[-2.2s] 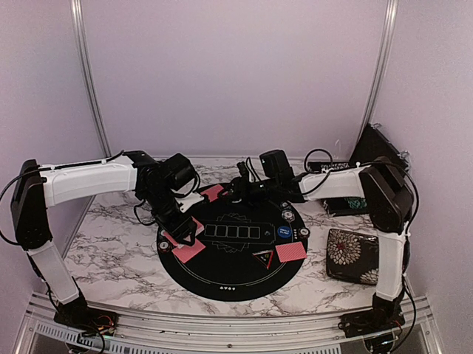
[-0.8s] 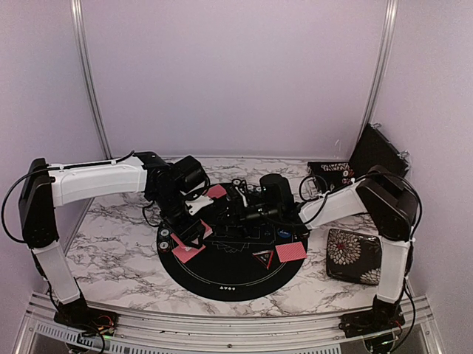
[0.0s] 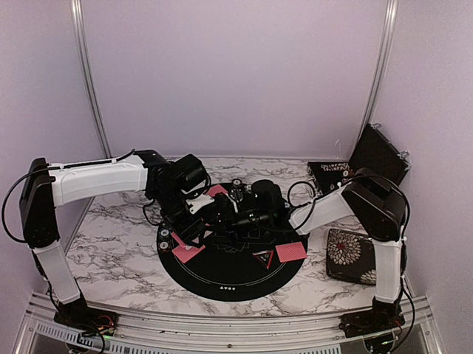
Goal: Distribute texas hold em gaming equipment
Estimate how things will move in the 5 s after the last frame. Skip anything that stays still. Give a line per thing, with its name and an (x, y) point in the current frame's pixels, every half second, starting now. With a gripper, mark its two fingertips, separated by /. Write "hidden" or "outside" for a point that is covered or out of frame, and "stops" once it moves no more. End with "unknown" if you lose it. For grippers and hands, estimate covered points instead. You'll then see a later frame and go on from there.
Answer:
right gripper: (200, 221)/(205, 235) (200, 223)/(204, 235) (204, 221)/(208, 232) (205, 220)/(208, 232) (203, 221)/(207, 232) (202, 222)/(206, 233) (205, 221)/(208, 232) (206, 220)/(209, 231) (207, 220)/(212, 229) stops

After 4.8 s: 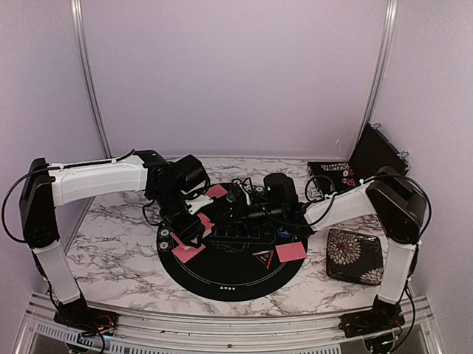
red-backed playing card: (197, 227) (197, 227) (197, 227) (197, 228) (198, 227) (201, 225) (208, 221) (220, 218) (250, 219) (280, 232) (294, 245)
right gripper: (211, 219)/(214, 227) (210, 222)/(212, 227) (210, 224)/(212, 228) (210, 224)/(211, 227) (210, 223)/(211, 226) (215, 220)/(216, 223) (224, 216)/(225, 218) (236, 213)/(237, 216) (266, 218)/(266, 220) (295, 231)/(295, 233) (308, 244)/(308, 246)

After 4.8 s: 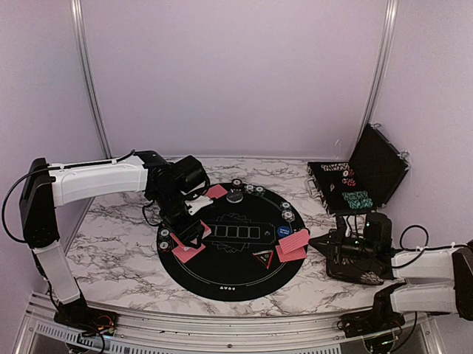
red-backed playing card: (294, 241) (294, 248) (293, 250) (293, 251) stops
right gripper: (308, 240)/(309, 243) (307, 248)/(307, 250) (307, 250)/(307, 252) (305, 250)/(308, 254) (304, 249)/(309, 256) (305, 253)/(311, 261) (294, 237)/(299, 245) (264, 225)/(268, 237) (239, 221)/(243, 235) (216, 218)/(222, 235) (201, 218)/(206, 235)

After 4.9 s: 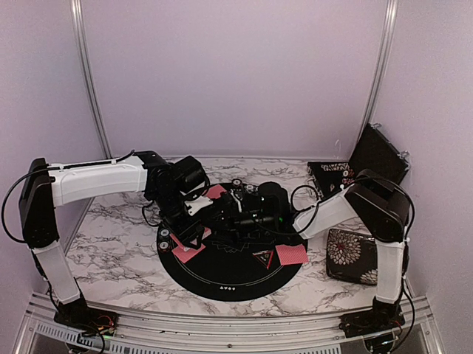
right gripper: (201, 218)/(207, 235) (199, 221)/(203, 236) (200, 224)/(203, 237) (201, 224)/(205, 237) (202, 223)/(207, 236) (204, 223)/(210, 235) (208, 222)/(214, 233) stops

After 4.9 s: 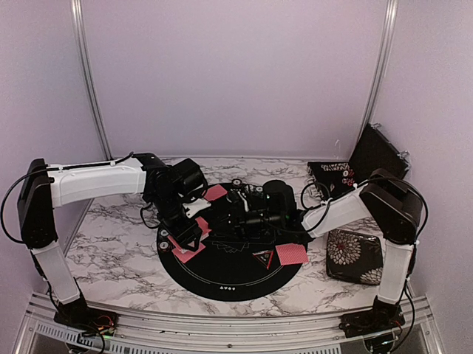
red-backed playing card: (196, 231) (196, 231) (198, 229) (206, 224) (220, 226) (214, 228) (197, 246) (195, 252) stops
right gripper: (208, 225)/(211, 231) (209, 225)/(210, 229) (212, 224)/(213, 227) (222, 219)/(222, 221) (235, 221)/(235, 223) (228, 222)/(228, 224) (208, 237)/(209, 239) (209, 243)/(210, 245) (208, 242)/(210, 246) stops

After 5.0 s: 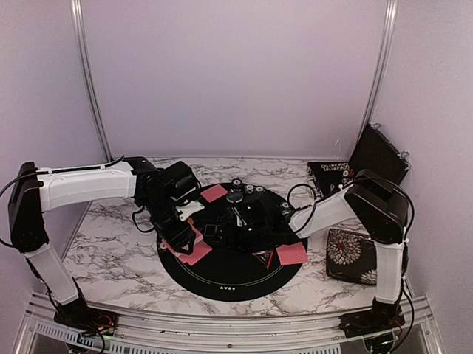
right gripper: (206, 239)/(211, 246) (205, 226)/(209, 239) (199, 225)/(204, 241) (193, 226)/(198, 241) (192, 228)/(198, 241) (195, 227)/(200, 239) (197, 226)/(203, 238) (199, 225)/(205, 236) stops

